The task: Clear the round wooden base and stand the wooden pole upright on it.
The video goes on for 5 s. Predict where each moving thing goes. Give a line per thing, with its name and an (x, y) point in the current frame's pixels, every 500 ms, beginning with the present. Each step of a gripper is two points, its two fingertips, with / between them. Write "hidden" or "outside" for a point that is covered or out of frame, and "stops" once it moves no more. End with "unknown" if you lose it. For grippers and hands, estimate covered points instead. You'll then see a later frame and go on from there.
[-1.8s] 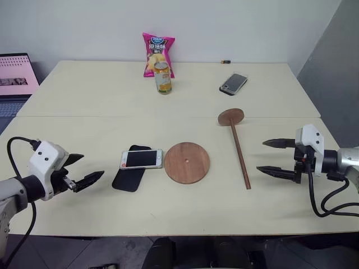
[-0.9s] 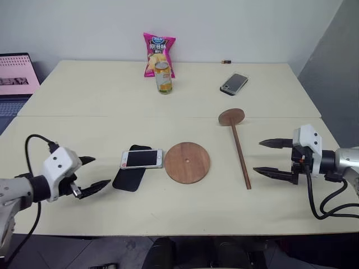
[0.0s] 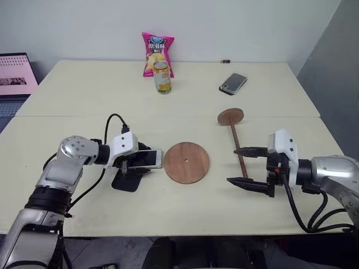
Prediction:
white smartphone: (141, 159) (142, 159) (134, 152) (83, 155) (56, 162) stops
black phone case: (132, 168) (132, 168) (132, 168) (132, 168) (132, 168) (132, 168) (132, 168) (132, 168) (131, 168) (94, 146) (44, 152)
left gripper: (150, 149)/(151, 170) (153, 149)/(153, 169) (143, 142)/(145, 162) (89, 143)/(97, 158) (58, 150)/(71, 157) (75, 147)/(92, 154) (108, 153)/(124, 161) (119, 158)/(129, 163) (124, 159)/(124, 175) (86, 141)/(88, 159) (34, 151)/(44, 160)
right gripper: (233, 152)/(226, 179) (231, 153)/(225, 182) (227, 151)/(222, 181) (212, 147)/(210, 179) (198, 150)/(201, 186) (197, 153)/(200, 189) (199, 152)/(201, 188) (201, 153)/(203, 188) (203, 153)/(204, 188) (201, 152)/(203, 188) (195, 151)/(199, 188)

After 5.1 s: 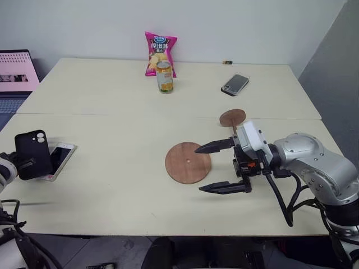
black phone case: (33, 155) (37, 158) (41, 161) (36, 164) stops
wooden pole with disc top: (236, 140) (236, 140) (236, 140) (236, 140) (236, 140) (237, 140) (239, 137) (212, 92) (191, 94) (179, 109) (178, 114)
left gripper: (24, 155)/(35, 161) (26, 145)/(45, 144) (57, 116)/(85, 131) (151, 138)/(160, 167) (171, 141)/(176, 172) (177, 143)/(181, 175) (178, 146)/(182, 178) (148, 153)/(156, 181) (143, 156)/(152, 185) (145, 160)/(153, 189) (143, 163)/(151, 192)
right gripper: (194, 151)/(199, 188) (198, 148)/(202, 184) (208, 145)/(209, 178) (234, 123)/(220, 141) (238, 133)/(224, 141) (239, 133)/(228, 140) (239, 131)/(230, 137) (205, 96)/(201, 100) (182, 100)/(179, 105) (171, 114)/(168, 120) (171, 120)/(168, 125)

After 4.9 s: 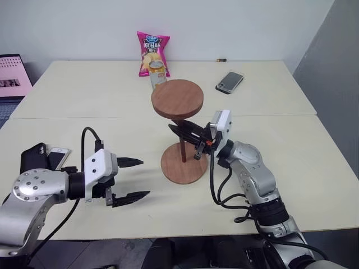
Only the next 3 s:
wooden pole with disc top: (179, 114) (176, 116) (179, 117) (180, 120) (181, 121) (182, 120) (179, 118)
left gripper: (144, 163)/(151, 192) (143, 164)/(150, 193) (143, 164)/(150, 193) (145, 163)/(151, 192) (146, 162)/(153, 190) (146, 160)/(154, 188) (148, 151)/(157, 179)
right gripper: (171, 119)/(168, 125) (171, 123)/(167, 127) (173, 124)/(168, 128) (174, 125)/(170, 130) (174, 126)/(171, 131) (181, 140)/(176, 147) (186, 143)/(174, 163)

